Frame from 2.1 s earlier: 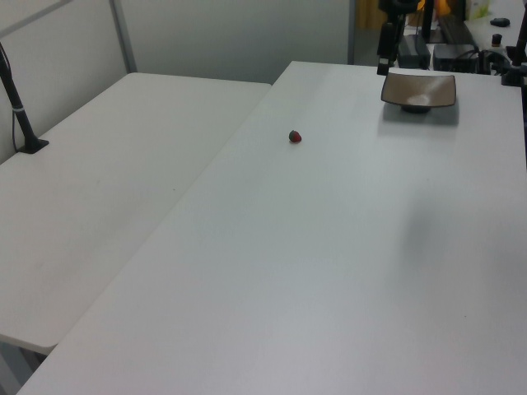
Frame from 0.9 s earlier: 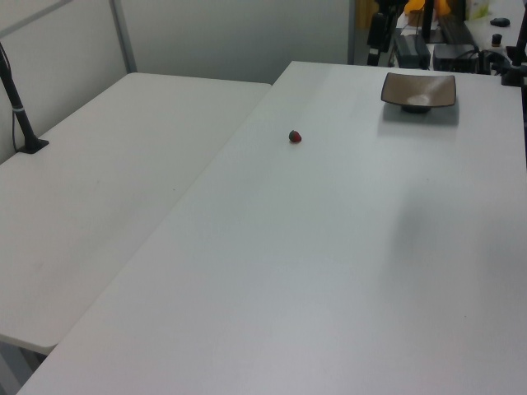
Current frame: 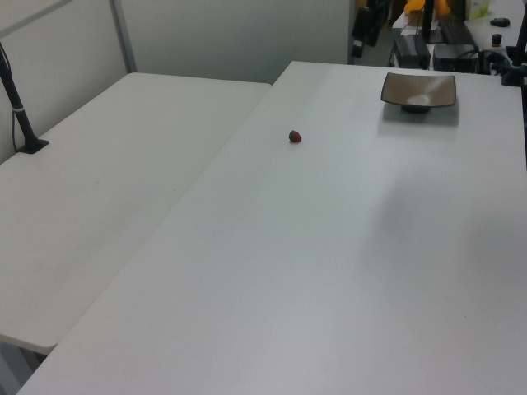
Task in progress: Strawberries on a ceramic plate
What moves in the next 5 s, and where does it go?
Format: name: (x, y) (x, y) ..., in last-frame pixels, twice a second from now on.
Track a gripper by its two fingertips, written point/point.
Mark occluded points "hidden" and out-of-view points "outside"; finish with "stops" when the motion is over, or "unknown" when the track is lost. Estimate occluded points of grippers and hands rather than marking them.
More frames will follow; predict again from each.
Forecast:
red strawberry: (295, 137) (295, 137) (295, 137) (295, 137) (295, 137) (295, 137) (295, 137) (295, 137) (294, 137) (293, 130) (302, 111)
gripper: (370, 46)/(357, 57) (338, 58)/(323, 69) (319, 72)/(302, 83) (309, 87)/(293, 99) (304, 108)/(288, 121) (303, 118)/(287, 131) (302, 125)/(287, 139) (299, 131)/(287, 143) (294, 134)/(289, 140) (291, 129)/(286, 134) (297, 106)/(292, 111)

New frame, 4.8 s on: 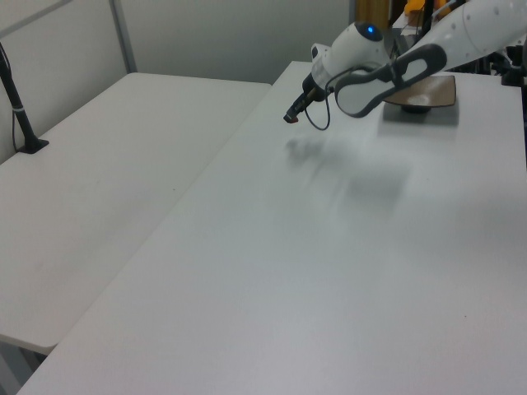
red strawberry: (292, 118) (316, 101) (344, 82) (376, 66) (404, 61) (418, 70) (419, 82) (420, 90) (420, 95) stops
gripper: (292, 115)/(287, 120) (312, 99)/(306, 103) (344, 79)/(339, 84) (376, 67)/(371, 71) (404, 58)/(402, 62) (415, 68)/(415, 73) (416, 81)/(416, 86) (415, 86)/(414, 93) (415, 74)/(414, 90) (420, 39)/(415, 53) (428, 19)/(420, 30)

